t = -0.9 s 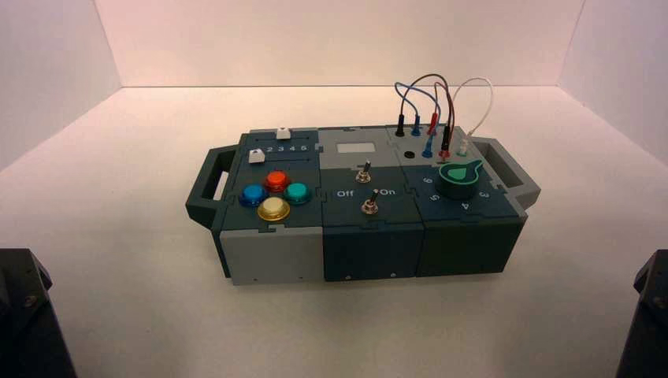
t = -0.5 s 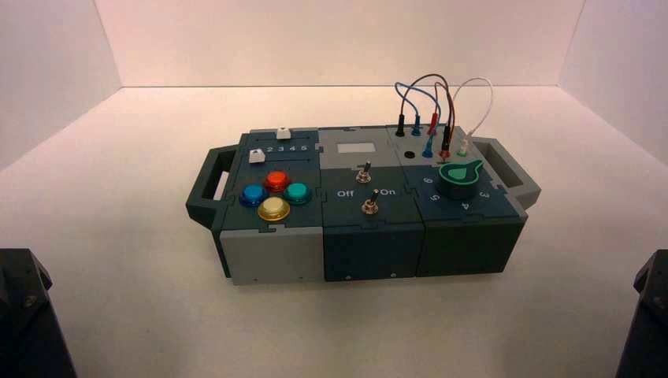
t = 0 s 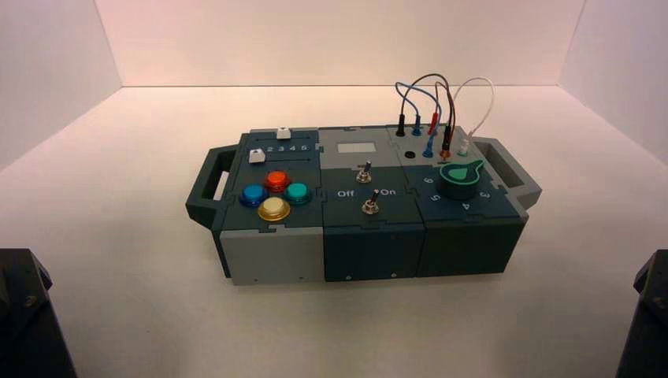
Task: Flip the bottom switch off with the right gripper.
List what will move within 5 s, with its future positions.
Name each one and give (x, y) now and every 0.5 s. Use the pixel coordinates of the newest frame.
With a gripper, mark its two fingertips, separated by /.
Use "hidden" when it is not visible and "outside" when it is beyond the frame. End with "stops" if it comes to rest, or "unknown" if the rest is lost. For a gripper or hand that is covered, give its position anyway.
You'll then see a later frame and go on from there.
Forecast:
left gripper: outside outside (194, 115)/(200, 112) (204, 138)/(210, 136) (214, 165)/(220, 163) (219, 176)/(225, 174) stops
right gripper: outside outside (509, 9)/(514, 13) (497, 14)/(501, 18) (470, 42)/(475, 47) (450, 87)/(456, 92) (434, 128)/(440, 132) (416, 167)/(423, 170) (405, 189)/(412, 191) (397, 207)/(403, 208) (386, 205)/(393, 206)

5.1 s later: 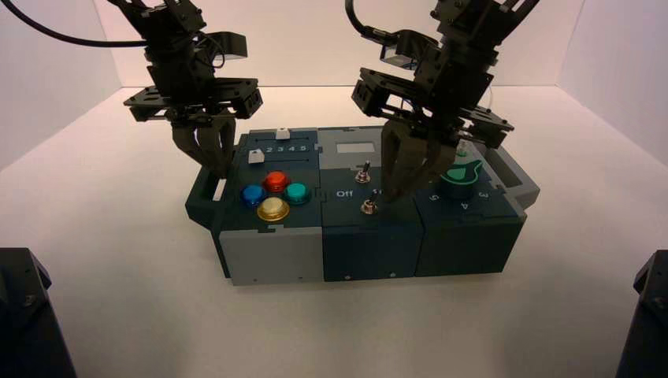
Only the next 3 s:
control box with handles: (364, 204) (363, 204) (361, 205) (359, 207) (357, 210) (355, 213) (354, 216)
metal toggle switch: (371, 204) (368, 204) (366, 204) (363, 206) (358, 210) (352, 214) (348, 217)
right gripper: (383, 202)/(390, 203) (374, 209)/(380, 210) (371, 208)/(377, 209) (369, 214)/(376, 215) (349, 213)/(355, 214) (328, 212)/(335, 213) (311, 211)/(318, 212)

